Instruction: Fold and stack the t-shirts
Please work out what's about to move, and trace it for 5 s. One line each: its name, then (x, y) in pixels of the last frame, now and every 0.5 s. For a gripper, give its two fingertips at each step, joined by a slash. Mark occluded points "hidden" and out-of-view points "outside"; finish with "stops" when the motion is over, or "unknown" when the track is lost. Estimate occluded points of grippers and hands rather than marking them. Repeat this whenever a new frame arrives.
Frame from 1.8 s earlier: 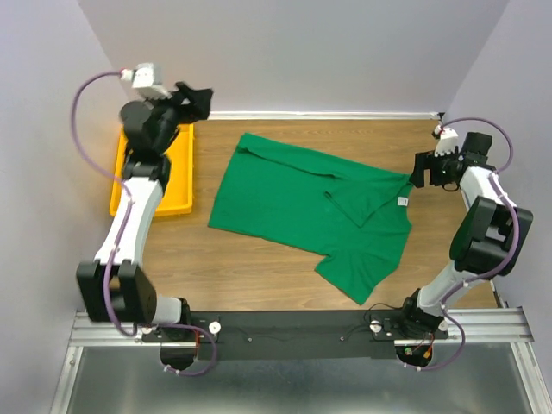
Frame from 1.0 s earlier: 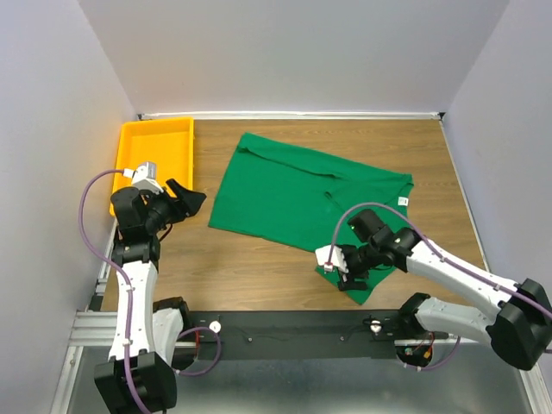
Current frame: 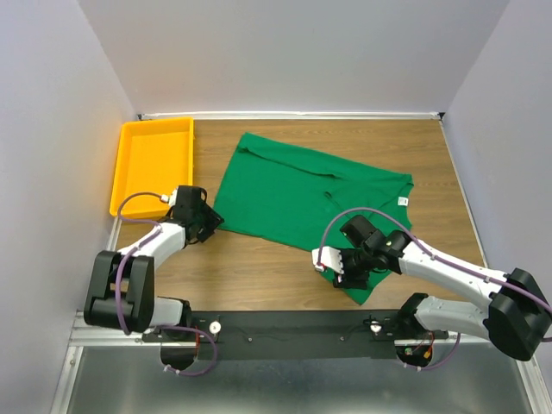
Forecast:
robot's left gripper: (213, 230)/(222, 220) (217, 219)/(217, 219) (217, 213)/(217, 213) (219, 212)/(219, 212) (219, 212)/(219, 212) (222, 211)/(222, 211) stops
robot's right gripper: (345, 287)/(342, 268) (345, 286)/(342, 268) (345, 294)/(342, 281) (344, 285)/(343, 284) (324, 254)/(324, 246) (320, 249)/(322, 235) (335, 285)/(333, 274) (337, 290)/(334, 279) (334, 281)/(334, 281) (357, 249)/(357, 249) (386, 231)/(386, 231)

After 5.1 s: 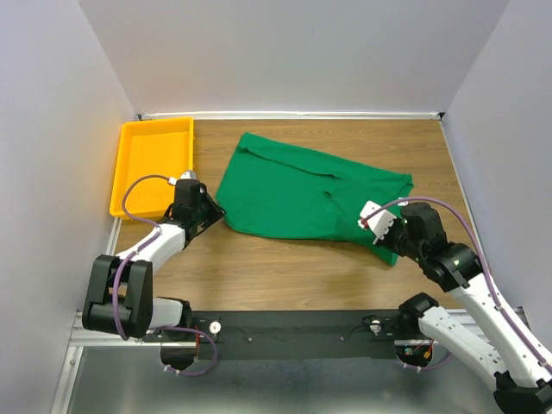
robot's left gripper: (225, 211)/(225, 211) (226, 196)/(226, 196) (228, 179)/(228, 179) (229, 176)/(229, 176) (230, 175)/(230, 175) (230, 176)/(230, 176) (231, 170)/(231, 170) (231, 170)/(231, 170) (234, 169)/(234, 169) (228, 157)/(242, 150) (201, 138)/(219, 132)
robot's right gripper: (388, 230)/(388, 230) (395, 218)/(395, 218) (399, 208)/(399, 208) (398, 203)/(398, 203) (398, 199)/(398, 199) (396, 193)/(396, 193) (401, 187)/(401, 187) (396, 186)/(396, 186) (395, 186)/(395, 186) (393, 187)/(393, 187) (389, 187)/(389, 187)

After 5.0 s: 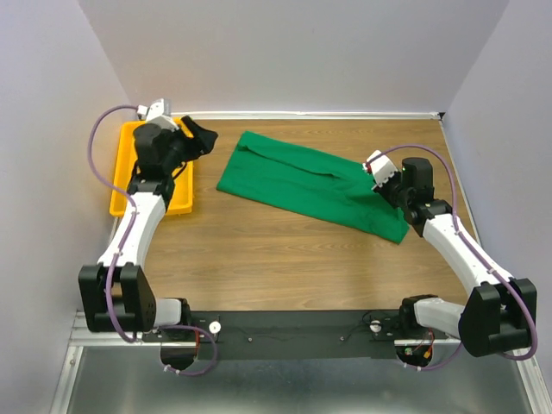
robot's left gripper: (199, 139)/(216, 134) (194, 163)/(212, 162) (194, 172)/(213, 173) stops
robot's right gripper: (388, 187)/(388, 187) (372, 219)/(372, 219) (372, 246)/(372, 246) (367, 235)/(373, 220) (359, 226)/(368, 215) (359, 228)/(366, 221) (362, 226)/(363, 225) (363, 214)/(363, 214) (362, 187)/(362, 187) (363, 180)/(363, 180) (362, 178)/(374, 169)

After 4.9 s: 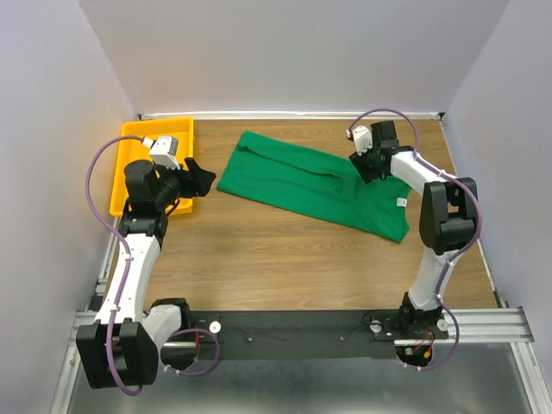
green t-shirt: (314, 186) (314, 186) (314, 186) (319, 184) (332, 177) (342, 172) (342, 172) (342, 172) (342, 172) (341, 174) (314, 227)
robot's left gripper: (196, 172)/(215, 173) (196, 173)/(215, 174) (196, 172)/(215, 173) (197, 172)/(215, 174) (197, 174)/(216, 175) (197, 176)/(215, 176) (170, 166)/(196, 167) (162, 166)/(190, 167) (161, 166)/(189, 167) (163, 167)/(191, 167) (201, 169)/(221, 173)
robot's right gripper: (362, 178)/(373, 170) (393, 173)/(409, 169) (406, 186)/(419, 189) (405, 180)/(408, 182) (415, 165)/(415, 165) (407, 141)/(422, 139) (321, 206)/(326, 180) (284, 214)/(286, 199) (279, 203)/(281, 196) (282, 209)/(282, 209) (303, 288)/(298, 278)

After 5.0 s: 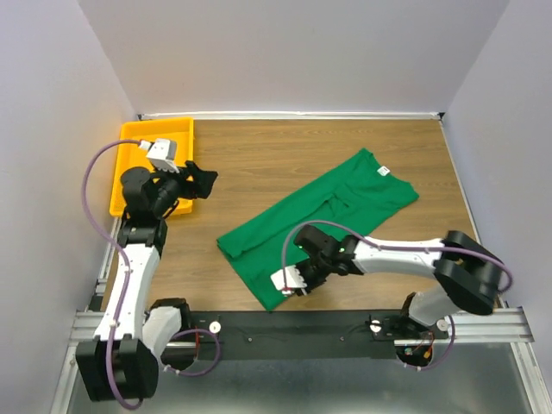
green t-shirt: (314, 227) (314, 227) (314, 227) (314, 227) (302, 223) (278, 214) (273, 212) (273, 212) (287, 207) (322, 193) (329, 190)
robot's left gripper: (196, 168)/(217, 172) (285, 171)/(300, 175) (316, 166)/(328, 170) (326, 177)/(330, 178) (322, 176)/(322, 176) (251, 162)/(262, 156) (182, 118)/(213, 121) (168, 168)/(202, 174) (174, 168)/(206, 174) (201, 168)/(227, 178) (247, 211)/(266, 215)
robot's right gripper: (300, 287)/(295, 278) (358, 209)/(367, 197) (392, 202)/(404, 199) (394, 203)/(405, 201) (396, 203)/(406, 202) (391, 206)/(401, 206) (331, 192)/(341, 194) (314, 172)/(321, 176) (334, 171)/(334, 171) (379, 162)/(390, 163) (323, 202)/(331, 190)

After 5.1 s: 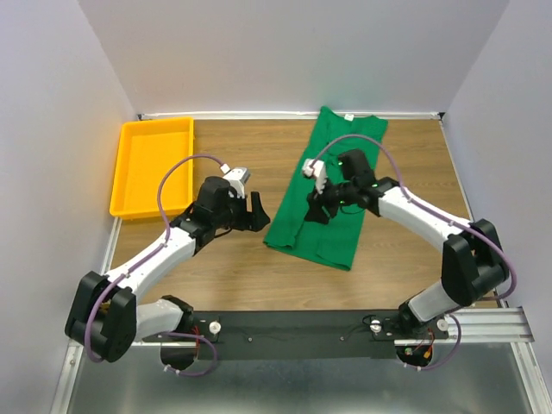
green t-shirt: (329, 190) (329, 190) (329, 190) (329, 190) (329, 190) (329, 190) (329, 190) (330, 189) (331, 186) (333, 180) (338, 169)
robot's left gripper: (250, 216)/(269, 219) (256, 236)/(269, 236) (260, 235)/(271, 236) (258, 226)/(275, 228) (258, 237)/(274, 237) (273, 262)/(285, 254) (280, 252)/(286, 242) (285, 242)/(285, 242) (285, 243)/(285, 243) (287, 235)/(287, 235) (303, 197)/(303, 197)
robot's right gripper: (306, 218)/(311, 205) (290, 237)/(295, 229) (295, 239)/(297, 236) (296, 238)/(303, 223) (333, 265)/(333, 242) (336, 267)/(335, 245) (340, 273)/(337, 250) (342, 276)/(338, 254) (332, 269)/(330, 254) (332, 252)/(332, 252) (343, 216)/(343, 216)

